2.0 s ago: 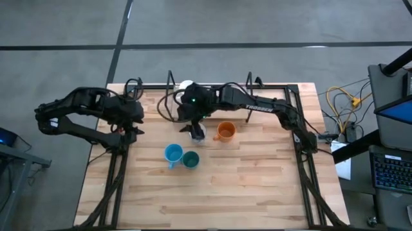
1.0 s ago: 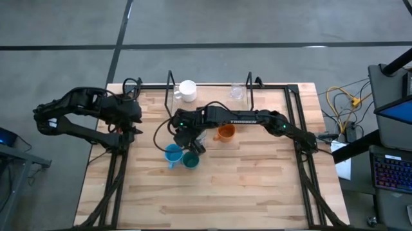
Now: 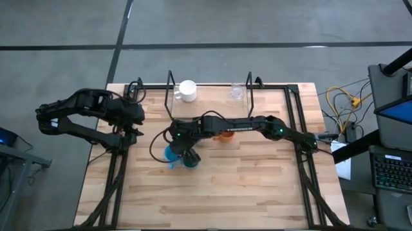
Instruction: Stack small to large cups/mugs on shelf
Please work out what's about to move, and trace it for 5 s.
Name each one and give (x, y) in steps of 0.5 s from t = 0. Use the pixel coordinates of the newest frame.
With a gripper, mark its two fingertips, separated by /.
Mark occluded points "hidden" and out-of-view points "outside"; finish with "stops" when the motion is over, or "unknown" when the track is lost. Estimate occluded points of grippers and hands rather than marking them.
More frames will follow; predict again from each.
robot's left gripper: (142, 125)/(143, 134) (139, 125)/(140, 134) (146, 125)/(146, 134) (154, 126)/(153, 135) (155, 124)/(153, 134) (222, 68)/(222, 80) (271, 85)/(269, 97) (260, 118)/(256, 125) (249, 129)/(249, 129) (246, 90)/(246, 90) (203, 42)/(203, 42)
robot's right gripper: (178, 158)/(173, 150) (174, 155)/(170, 148) (166, 97)/(167, 86) (212, 21)/(222, 8) (212, 36)/(218, 21) (251, 43)/(257, 24) (279, 49)/(285, 29) (262, 60)/(267, 41) (259, 65)/(262, 46) (254, 68)/(260, 50) (231, 71)/(239, 55)

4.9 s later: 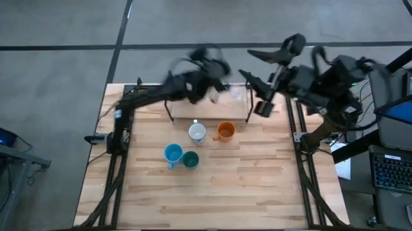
dark green cup: (191, 160) (191, 160) (191, 160) (191, 160) (191, 160) (191, 160) (191, 160) (191, 160) (191, 160) (193, 159) (203, 159)
robot's left gripper: (218, 56)/(218, 56) (150, 17)/(150, 17) (151, 34)/(151, 34) (125, 30)/(125, 30) (117, 34)/(117, 34) (136, 46)/(136, 46) (141, 52)/(141, 52) (159, 85)/(159, 85) (161, 97)/(161, 98) (163, 104)/(163, 104) (164, 106)/(164, 106)
robot's right gripper: (240, 70)/(247, 53) (212, 75)/(219, 58) (179, 104)/(179, 92) (181, 117)/(182, 109) (186, 134)/(185, 126) (189, 144)/(185, 135) (189, 158)/(183, 151) (183, 163)/(178, 155) (176, 161)/(173, 152) (178, 168)/(175, 159) (183, 170)/(180, 162)

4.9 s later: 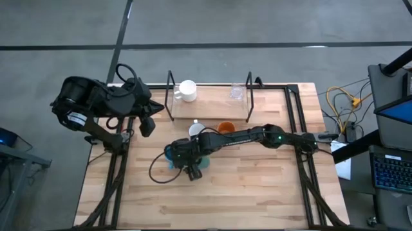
blue mug: (173, 155) (173, 155) (173, 155) (173, 155) (173, 155) (174, 155) (174, 151) (173, 142) (172, 136) (175, 128) (185, 119)
dark green cup: (202, 160) (210, 157) (206, 156) stops
robot's right gripper: (183, 170)/(181, 162) (181, 169)/(178, 161) (180, 168)/(177, 160) (177, 160)/(175, 152) (178, 166)/(175, 158) (179, 167)/(177, 161) (182, 159)/(181, 159) (176, 148)/(176, 148) (174, 143)/(174, 143) (173, 136)/(173, 135) (185, 125)/(185, 124)

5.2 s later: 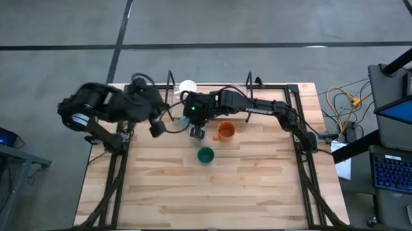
blue mug: (191, 116) hidden hidden (210, 85) (212, 85) (211, 86) (211, 88) (210, 89) stops
robot's left gripper: (169, 105)/(169, 105) (165, 91)/(166, 92) (161, 78)/(161, 78) (163, 82)/(163, 82) stops
robot's right gripper: (191, 120)/(191, 120) (204, 105)/(205, 104) (207, 96)/(207, 96) (206, 89)/(206, 89) (208, 86)/(208, 86) (206, 89)/(207, 89) (206, 87)/(206, 87) (207, 88)/(207, 88) (207, 89)/(208, 89) (207, 89)/(208, 88) (204, 89)/(209, 85)

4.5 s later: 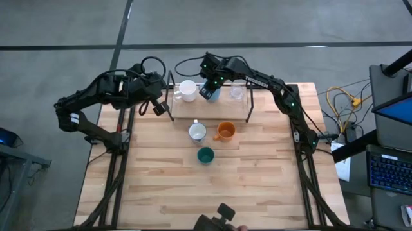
robot's left gripper: (162, 85)/(162, 85) (162, 85)/(162, 85) (163, 86)/(163, 86) (169, 108)/(169, 109) (169, 120)/(170, 129) (179, 125)/(176, 134) (178, 126)/(175, 135) (192, 123)/(187, 132) (219, 124)/(212, 131) (221, 129)/(214, 137) (221, 128)/(215, 136)
robot's right gripper: (207, 89)/(208, 88) (204, 89)/(209, 85) (201, 83)/(206, 77) (220, 123)/(221, 115) (222, 133)/(223, 125) (227, 149)/(227, 141) (223, 145)/(223, 136) (219, 121)/(221, 112) (227, 120)/(229, 111) (230, 122)/(232, 112) (236, 120)/(237, 110)

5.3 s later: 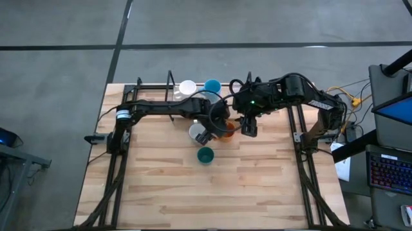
orange mug: (225, 132) (226, 131) (225, 131) (225, 132) (222, 131) (217, 130) (220, 113) (203, 101) (202, 105) (202, 103) hidden
robot's left gripper: (223, 131)/(217, 137) (219, 134)/(219, 134) (222, 128)/(219, 134) (222, 134)/(217, 139) (219, 135)/(219, 136) (212, 138)/(212, 138) (215, 120)/(215, 120) (201, 106)/(201, 106) (199, 110)/(199, 110) stops
robot's right gripper: (236, 120)/(237, 110) (238, 119)/(239, 108) (239, 116)/(240, 106) (240, 116)/(241, 106) (240, 116)/(241, 106) (239, 115)/(241, 105) (238, 115)/(240, 105) (239, 115)/(241, 105) (240, 113)/(242, 103) stops

